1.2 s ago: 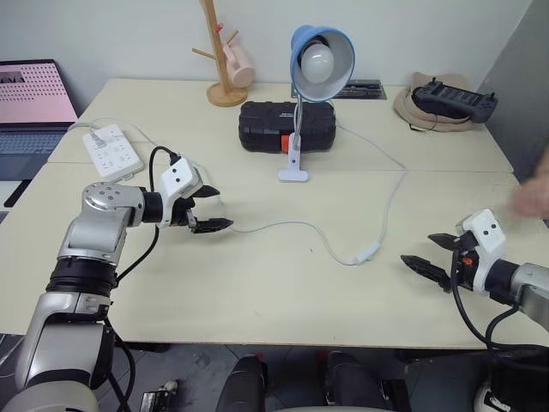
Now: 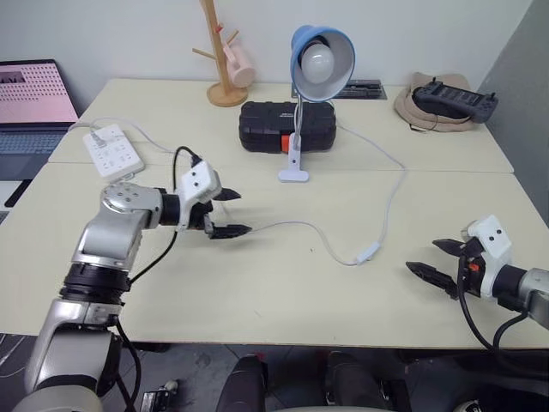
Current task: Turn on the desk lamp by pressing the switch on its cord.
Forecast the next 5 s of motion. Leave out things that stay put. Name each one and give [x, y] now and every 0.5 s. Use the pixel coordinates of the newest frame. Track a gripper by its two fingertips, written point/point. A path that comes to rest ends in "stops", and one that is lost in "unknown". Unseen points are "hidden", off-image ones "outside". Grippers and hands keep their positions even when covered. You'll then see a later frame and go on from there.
white inline cord switch: [368, 253] [369, 253] [369, 253] [367, 253] [364, 255] [347, 238] [319, 204] [312, 202] [311, 211] stops
left gripper: [241, 197]/[252, 229] [266, 212]/[274, 247] [267, 221]/[274, 258] [269, 227]/[274, 266] [269, 226]/[276, 264] [266, 217]/[276, 251] [277, 202]/[281, 223] [306, 196]/[297, 206] [319, 195]/[309, 205] [320, 199]/[314, 205] [320, 201]/[315, 205]
right gripper: [431, 242]/[406, 263] [410, 239]/[397, 265] [384, 235]/[388, 267] [360, 232]/[379, 267] [363, 244]/[373, 262] [351, 239]/[352, 247] [325, 218]/[324, 224] [313, 220]/[317, 222] [311, 227]/[315, 228] [312, 229]/[317, 230] [314, 231]/[319, 232]

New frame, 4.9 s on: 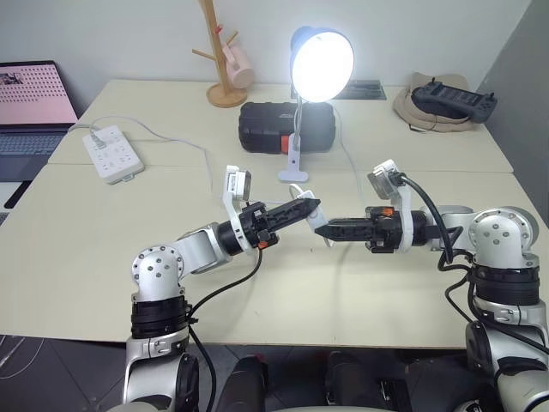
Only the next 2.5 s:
white inline cord switch: [313, 213] [314, 215] [315, 209] [323, 216] [323, 234] [323, 235]
left gripper: [321, 201]/[317, 204] [317, 200]/[311, 207] [294, 208]/[287, 216] [239, 212]/[253, 241] [237, 202]/[249, 234] [230, 202]/[241, 232]
right gripper: [314, 231]/[318, 232] [316, 232]/[320, 233] [317, 227]/[322, 228] [332, 218]/[330, 230] [339, 224]/[337, 247] [353, 206]/[346, 241]

